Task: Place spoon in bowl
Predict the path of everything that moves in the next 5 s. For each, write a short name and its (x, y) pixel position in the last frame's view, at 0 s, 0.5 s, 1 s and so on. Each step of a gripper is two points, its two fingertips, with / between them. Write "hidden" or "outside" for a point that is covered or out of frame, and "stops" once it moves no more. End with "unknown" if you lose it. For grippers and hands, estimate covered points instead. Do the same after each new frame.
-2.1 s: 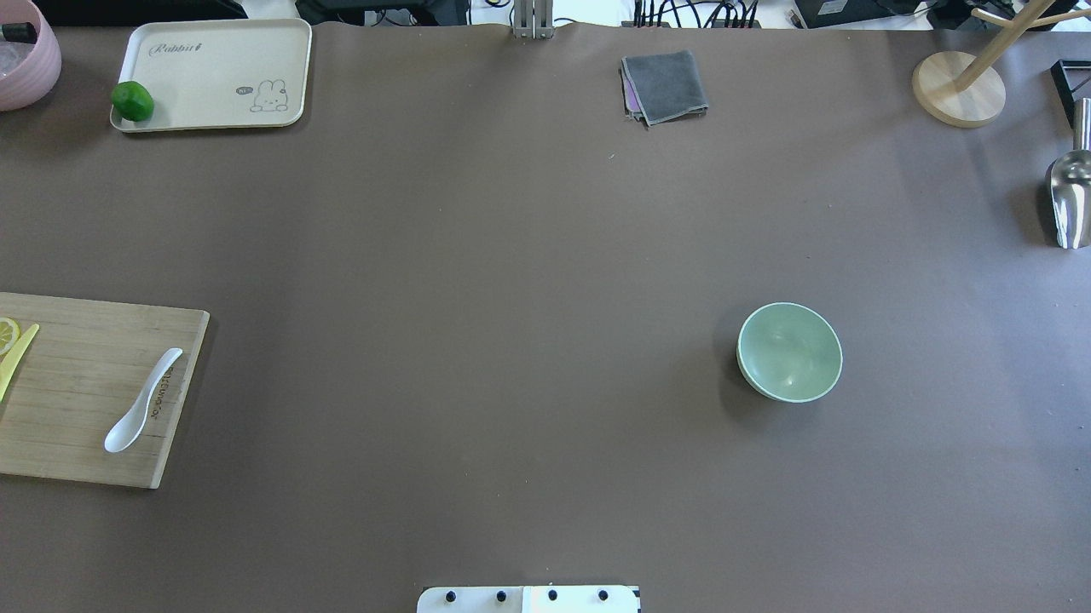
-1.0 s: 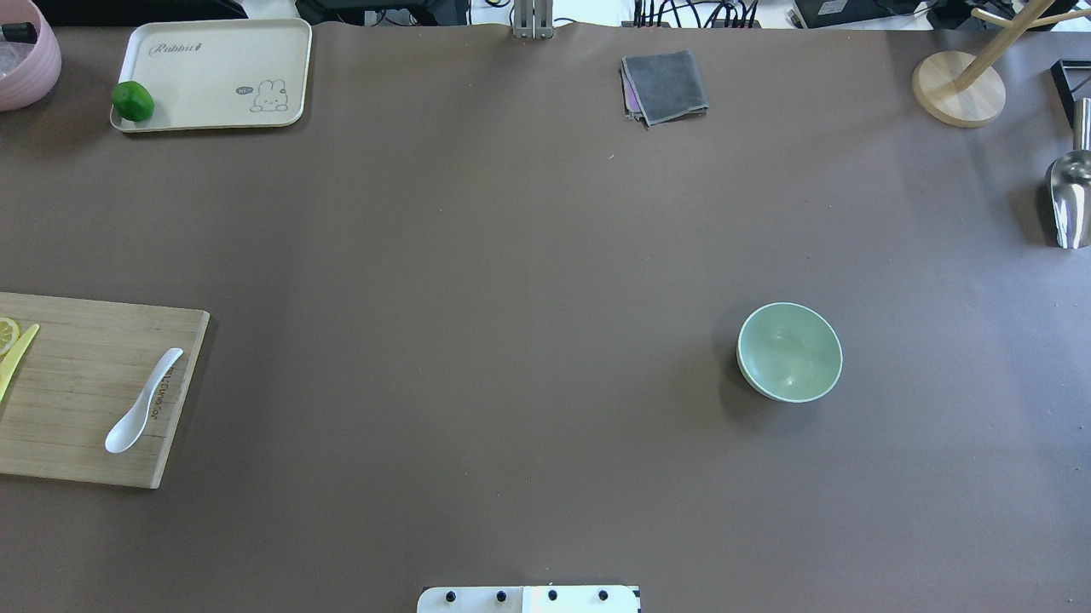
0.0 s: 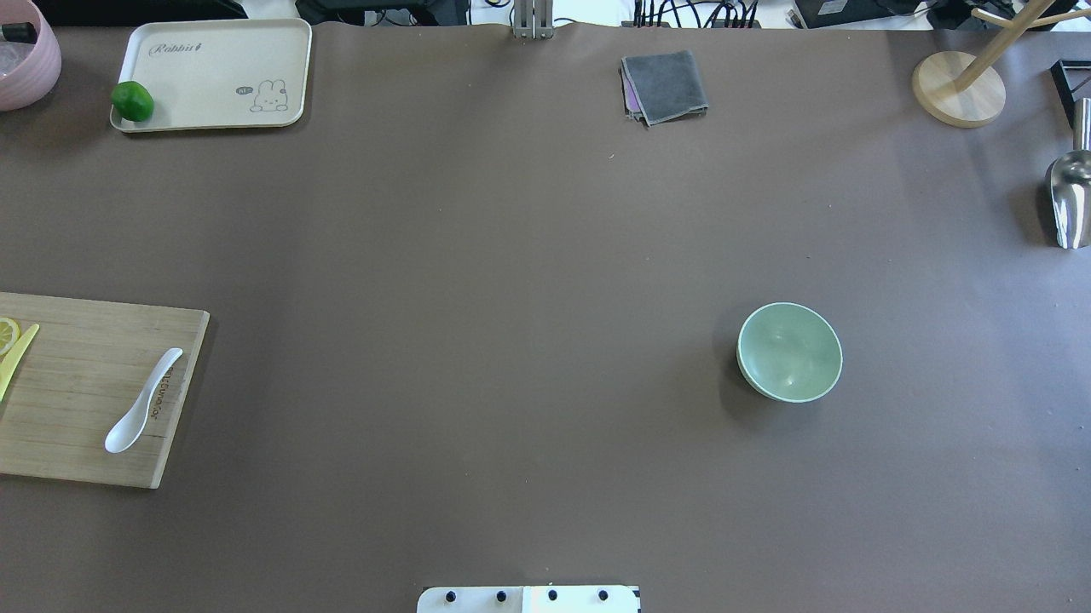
robot's left gripper: outside outside outside outside outside outside outside/(10, 164) outside/(34, 159) stops
robot's right gripper: outside outside outside outside outside outside (1089, 211)/outside (996, 232)/(1051, 223) (900, 265)/(951, 256) (825, 302)/(880, 293) (807, 330)/(861, 320)

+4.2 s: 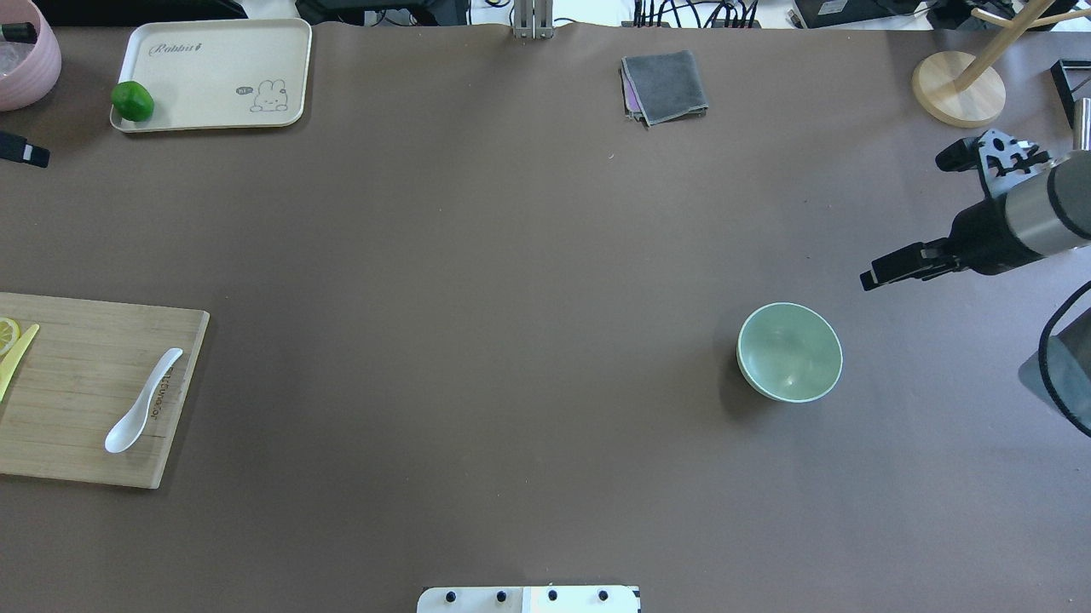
light green bowl: (789, 352) (789, 352) (789, 352) (789, 352) (762, 327) (713, 301) (609, 279) (554, 277) (507, 279) stops
robot's left gripper: outside/(37, 157) outside/(38, 157) outside/(41, 156) outside/(43, 153) outside/(44, 151) outside/(45, 151) outside/(51, 156) outside/(55, 160) (1, 148)/(58, 163) (19, 143)/(75, 159) (109, 184)/(162, 194)
robot's right gripper: (864, 282)/(917, 272) (815, 314)/(870, 305) (804, 336)/(855, 326) (806, 344)/(836, 337) (817, 339)/(819, 339) (751, 297)/(753, 298) (655, 281)/(658, 281) (573, 287)/(575, 288) (548, 288)/(550, 289) (534, 285)/(566, 291) (552, 251)/(614, 266)

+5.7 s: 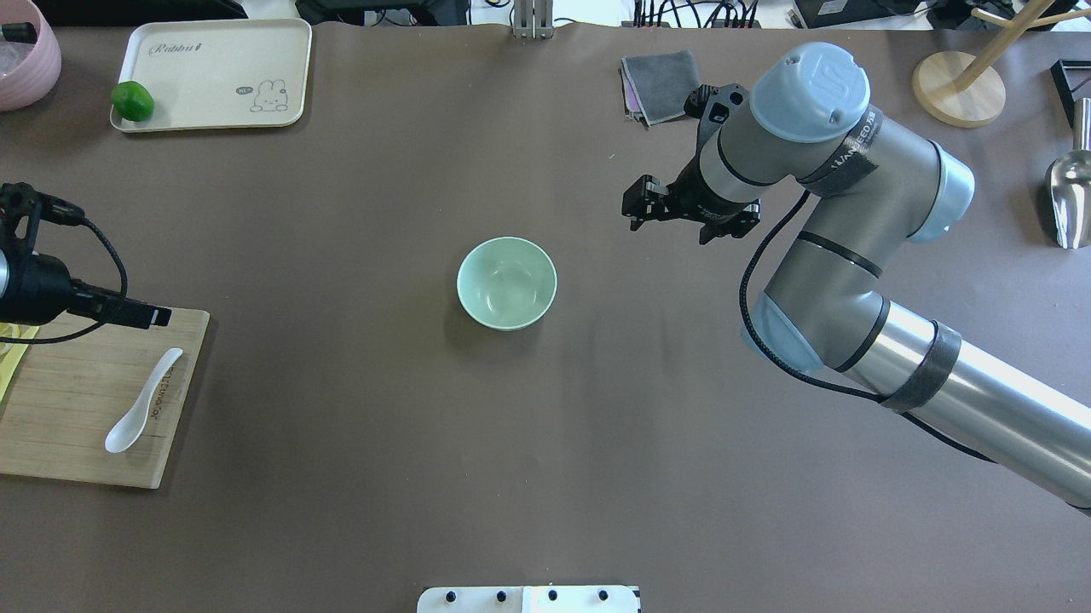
white ceramic spoon: (142, 404) (142, 404) (142, 404) (142, 404) (142, 404) (140, 401) (138, 399) (161, 386) (241, 349) (380, 278) (482, 222)
robot's left gripper: (110, 298)/(162, 316) (112, 337)/(163, 358) (118, 353)/(169, 374) (129, 362)/(173, 381) (151, 372)/(167, 379) (148, 371)/(170, 381) (155, 374)/(163, 378) (161, 370)/(165, 372) (228, 338)/(231, 339) (393, 248)/(397, 248) (493, 183)/(497, 182)

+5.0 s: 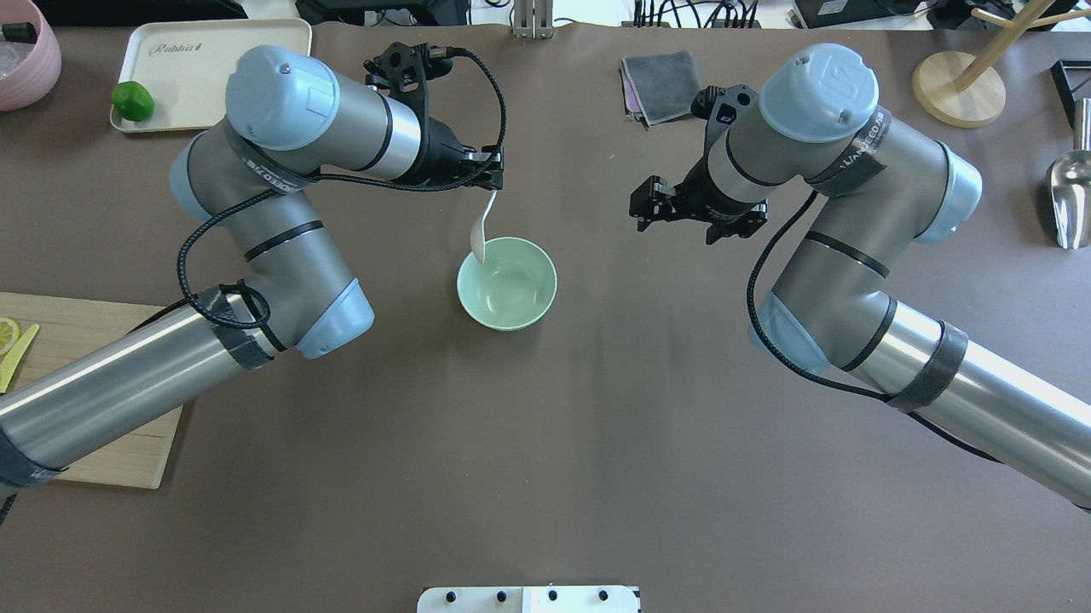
white ceramic spoon: (486, 220) (511, 263) (510, 276) (515, 269) stops
robot's left gripper: (495, 182)/(499, 182) (524, 223)/(528, 222) (515, 243)/(522, 243) (475, 227)/(519, 231) (372, 155)/(426, 163) (185, 110)/(233, 126) outside/(28, 141) outside outside outside outside
robot's right gripper: (641, 225)/(704, 236) (653, 223)/(715, 235) (703, 218)/(766, 228) (745, 198)/(808, 206) (875, 188)/(935, 191) (1004, 204)/(1064, 208) (1076, 199)/outside outside outside outside outside

